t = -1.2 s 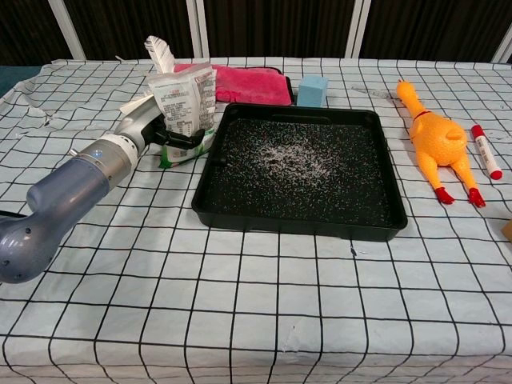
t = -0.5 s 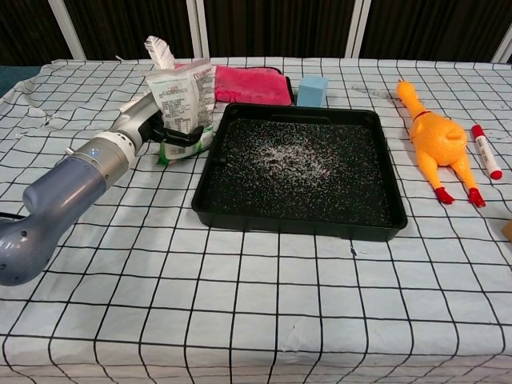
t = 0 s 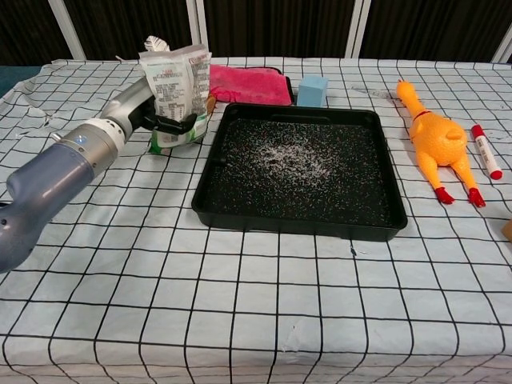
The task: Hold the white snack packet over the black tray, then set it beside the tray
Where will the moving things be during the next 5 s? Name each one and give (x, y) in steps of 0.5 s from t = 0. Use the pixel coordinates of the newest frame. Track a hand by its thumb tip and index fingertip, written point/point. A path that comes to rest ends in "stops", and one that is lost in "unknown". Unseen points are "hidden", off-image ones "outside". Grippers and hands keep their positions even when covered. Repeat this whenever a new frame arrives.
white snack packet: (178, 98) (181, 54) (230, 44) (251, 54) (234, 55) (228, 58) (226, 61) (226, 67) (235, 71) stops
five-fingered robot hand: (194, 117)/(186, 81) (196, 79)/(190, 38) (236, 74)/(240, 33) (252, 84)/(261, 46) (229, 85)/(248, 47) (222, 86)/(243, 50) (218, 86)/(242, 54) (216, 88)/(244, 62) (224, 88)/(252, 66) stops

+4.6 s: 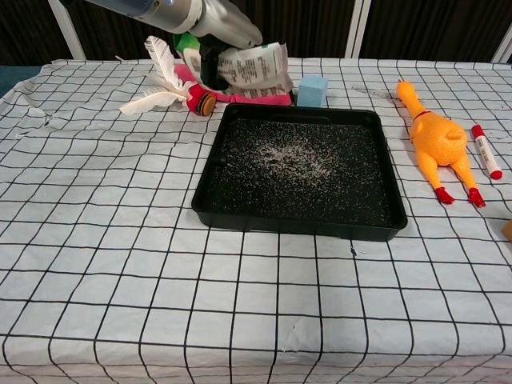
white snack packet: (238, 67) (235, 69) (234, 69) (233, 61) (221, 41) (190, 37) (174, 61) (178, 93) (190, 110) stops
five-fingered robot hand: (226, 86)/(254, 62) (224, 87)/(252, 63) (223, 87)/(252, 64) (224, 80)/(249, 53) (222, 63)/(233, 28) (200, 58)/(198, 20) (188, 78)/(181, 42) (193, 109)/(185, 75) (204, 125)/(196, 91) (208, 134)/(198, 93) (199, 137)/(188, 89)

